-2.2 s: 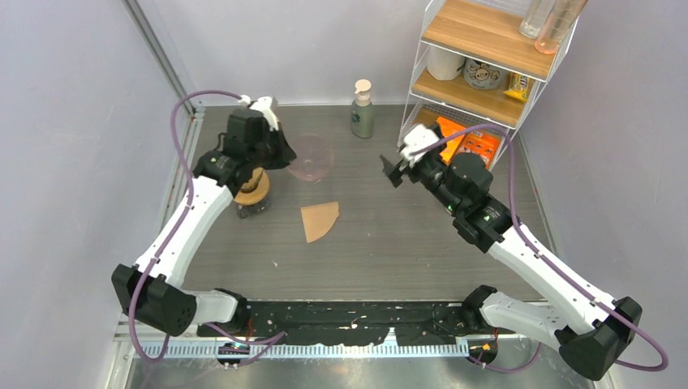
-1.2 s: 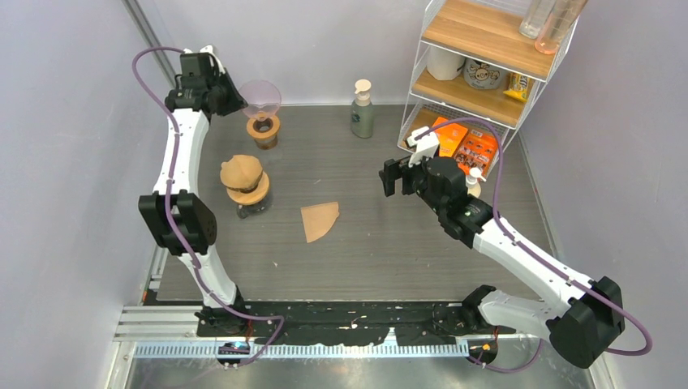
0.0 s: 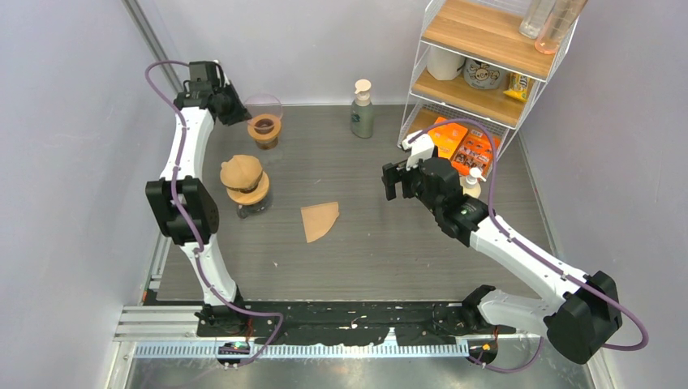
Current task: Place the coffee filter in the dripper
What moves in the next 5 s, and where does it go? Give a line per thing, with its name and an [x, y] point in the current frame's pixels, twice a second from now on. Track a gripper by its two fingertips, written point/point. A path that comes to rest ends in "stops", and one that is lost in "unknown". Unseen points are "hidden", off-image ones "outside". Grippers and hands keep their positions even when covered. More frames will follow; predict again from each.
transparent pink cone dripper: [263, 114] [265, 114] [267, 113] [268, 113] [268, 113] [268, 113] [269, 112] [273, 112] [275, 112] stops
wooden ring dripper stand: [264, 131] [267, 131] [273, 130] [274, 130] [274, 130] [274, 130] [275, 130] [277, 129] stops
robot's left gripper: [249, 116]/[249, 116] [250, 118]/[251, 118] [255, 120]/[255, 120] [256, 121]/[256, 120] [256, 120]/[257, 120] [256, 120]/[257, 120] [258, 120]/[258, 119] [261, 122]/[261, 121] stops
robot's right gripper: [384, 178]/[413, 165] [384, 178]/[414, 165] [374, 173]/[403, 161] [317, 129]/[346, 120] [274, 97]/[300, 96] [279, 102]/[292, 101] [284, 104]/[285, 104] [286, 106]/[288, 106] [288, 108]/[290, 108] stops

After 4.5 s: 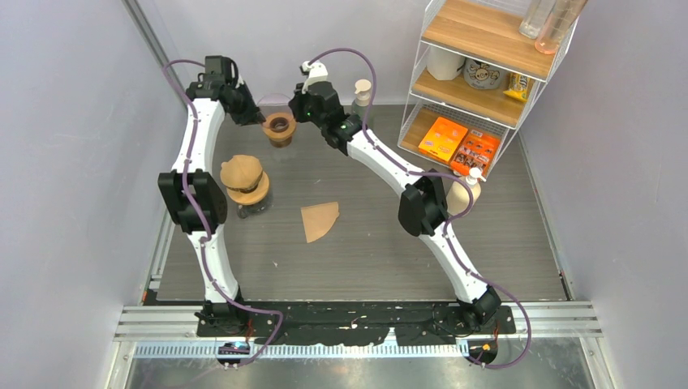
robot's left gripper: [263, 122]/[263, 122] [264, 123]/[266, 122] [261, 132]/[267, 128] [254, 128]/[270, 118] [249, 120]/[275, 105] [257, 147]/[287, 138] [301, 213]/[328, 211] [314, 231]/[339, 224] [321, 228]/[344, 222] [332, 229]/[353, 223] [333, 230]/[354, 225]
robot's right gripper: [289, 109]/[291, 108] [291, 109]/[293, 108] [286, 112]/[288, 111] [279, 118]/[288, 115] [274, 112]/[300, 103] [319, 137]/[347, 127] [359, 197]/[385, 193] [342, 213]/[364, 216] [331, 211]/[344, 217] [329, 212]/[337, 216] [331, 215]/[334, 216]

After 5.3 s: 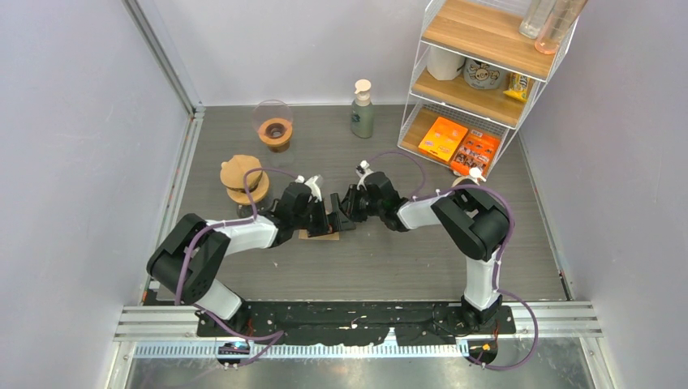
brown paper coffee filter: [320, 224] [316, 229] [315, 229] [329, 221] [348, 212] [356, 208] [355, 208] [353, 210] [353, 211] [349, 199] [348, 193]
robot's left gripper: [333, 230]/[354, 226] [322, 237]/[344, 233] [293, 244]/[318, 236] [302, 233]/[327, 225] [307, 231]/[330, 224] [311, 230]/[333, 222] [324, 223]/[347, 214] [339, 215]/[360, 205] [341, 215]/[361, 206] [329, 219]/[352, 211] [326, 212]/[343, 209]
robot's right gripper: [331, 216]/[332, 216] [328, 214]/[329, 213] [324, 216]/[335, 215] [321, 221]/[332, 219] [321, 218]/[327, 217] [333, 215]/[341, 214] [368, 190]/[380, 191] [356, 210]/[367, 211] [355, 214]/[362, 215] [352, 213]/[356, 213] [353, 203]/[355, 202]

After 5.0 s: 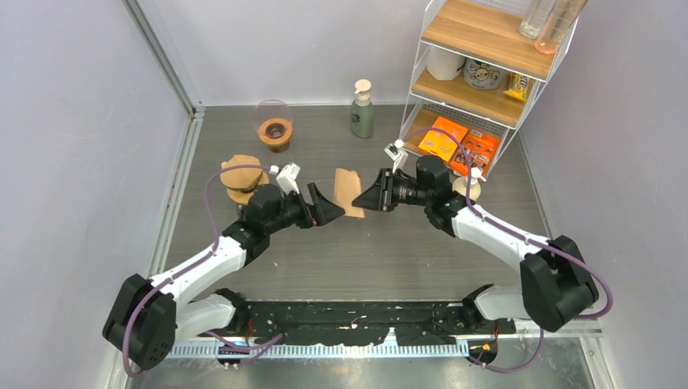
brown paper coffee filter: [348, 193] [346, 197] [344, 201] [343, 204] [344, 207] [345, 215] [344, 223] stops
robot's left gripper: [326, 212]/[343, 209] [347, 205]/[352, 205] [349, 206]/[351, 206] [350, 207]/[351, 207] [349, 210]/[349, 210] [346, 220]/[346, 220] [344, 228]/[344, 229] stops
robot's right gripper: [353, 203]/[355, 202] [350, 208]/[352, 207] [348, 210]/[351, 209] [351, 212]/[357, 209] [360, 224]/[368, 213] [378, 202]/[398, 188] [367, 211]/[380, 189] [360, 215]/[374, 193] [359, 219]/[371, 196] [358, 224]/[370, 200] [355, 207]/[371, 185]

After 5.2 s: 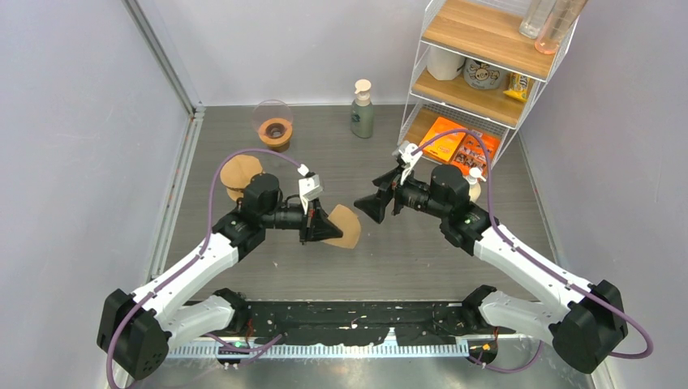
robot's right gripper: [355, 202]/[372, 182] [354, 209]/[370, 186] [354, 212]/[369, 190] [351, 208]/[367, 186] [350, 212]/[363, 188] [353, 216]/[366, 192] [354, 220]/[367, 197] [347, 236]/[355, 211] [347, 225]/[361, 201] [362, 201]/[386, 182] [355, 213]/[374, 190]

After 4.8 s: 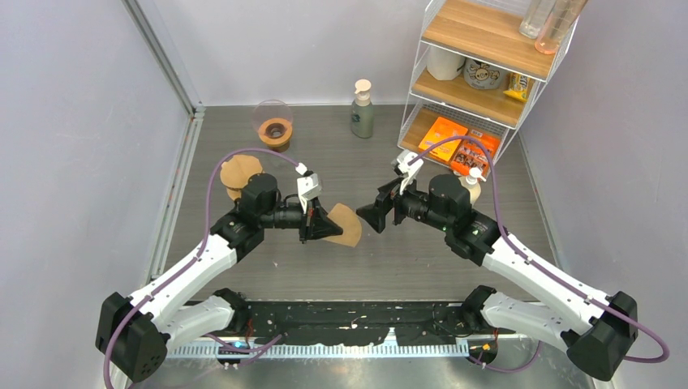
robot's right gripper: [357, 211]/[378, 189] [354, 215]/[372, 192] [354, 216]/[371, 193] [355, 218]/[372, 195] [354, 216]/[371, 192] [353, 219]/[369, 195] [353, 221]/[368, 196] [348, 221]/[364, 198] [345, 233]/[348, 213] [344, 226]/[345, 225] [355, 219]/[368, 191]

